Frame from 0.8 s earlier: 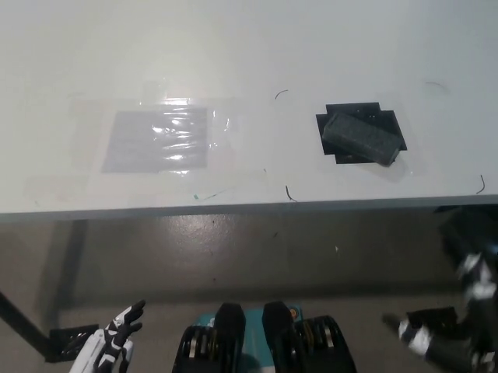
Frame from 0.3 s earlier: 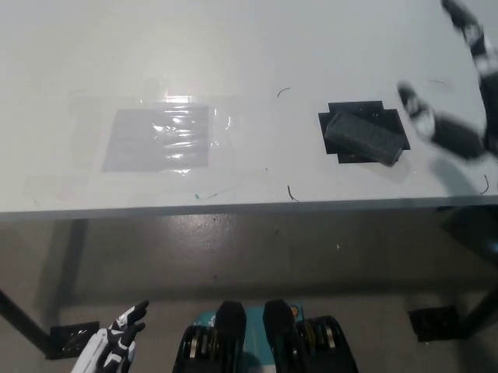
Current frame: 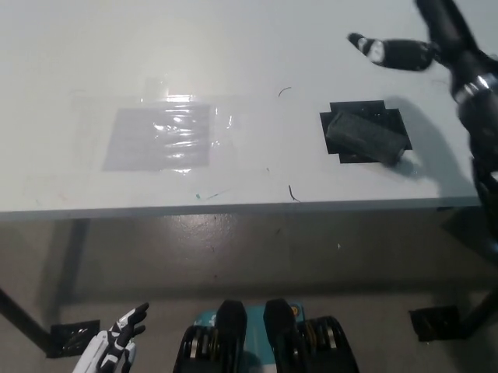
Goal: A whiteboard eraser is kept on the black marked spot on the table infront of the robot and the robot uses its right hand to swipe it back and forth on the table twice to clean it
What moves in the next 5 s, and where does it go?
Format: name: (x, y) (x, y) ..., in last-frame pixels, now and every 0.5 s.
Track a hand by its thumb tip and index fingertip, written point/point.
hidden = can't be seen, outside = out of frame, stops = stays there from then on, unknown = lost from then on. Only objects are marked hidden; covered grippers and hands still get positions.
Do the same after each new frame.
dark whiteboard eraser: (366, 138) (366, 138) (366, 138) (366, 138) (364, 140) (362, 139) (364, 119) (366, 105) (346, 123) (291, 139) (239, 150)
left robot hand: (145, 327)/(149, 304) (144, 332)/(148, 308) (142, 335)/(146, 312) (141, 337)/(146, 315) (139, 342)/(148, 315) (137, 347)/(150, 314) (146, 346)/(151, 311) (151, 347)/(154, 311) stops
right robot hand: (349, 36)/(393, 0) (357, 111)/(362, 62) (373, 136)/(362, 86) (377, 140)/(366, 90) (367, 148)/(364, 103) (355, 151)/(365, 112) (351, 138)/(372, 89) (351, 127)/(374, 74) (332, 143)/(353, 91) (279, 156)/(295, 106) (230, 167)/(240, 115)

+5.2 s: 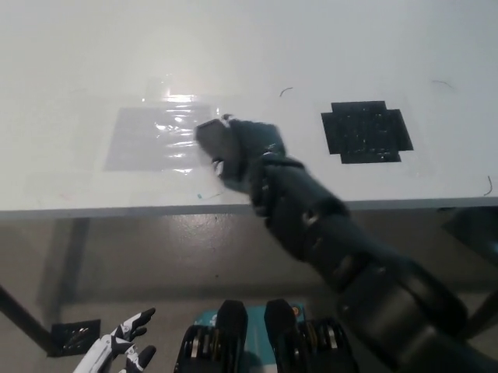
dark whiteboard eraser: (225, 154) (398, 131) (470, 133) (429, 132) (335, 130) (322, 132) (354, 128) (362, 127) stops
left robot hand: (154, 347)/(155, 309) (154, 349)/(155, 311) (154, 349)/(155, 312) (155, 350)/(155, 313) (156, 352)/(154, 313) (156, 351)/(155, 313) (156, 350)/(155, 312) (156, 350)/(155, 312) (153, 350)/(154, 314) (152, 348)/(155, 315) (153, 347)/(159, 320)
right robot hand: (217, 173)/(225, 119) (386, 147)/(403, 97) (457, 146)/(479, 98) (417, 146)/(437, 97) (325, 145)/(340, 95) (313, 146)/(326, 95) (344, 143)/(360, 92) (310, 103)/(340, 52) (307, 54)/(353, 13) (369, 153)/(418, 99) (395, 319)/(442, 297)

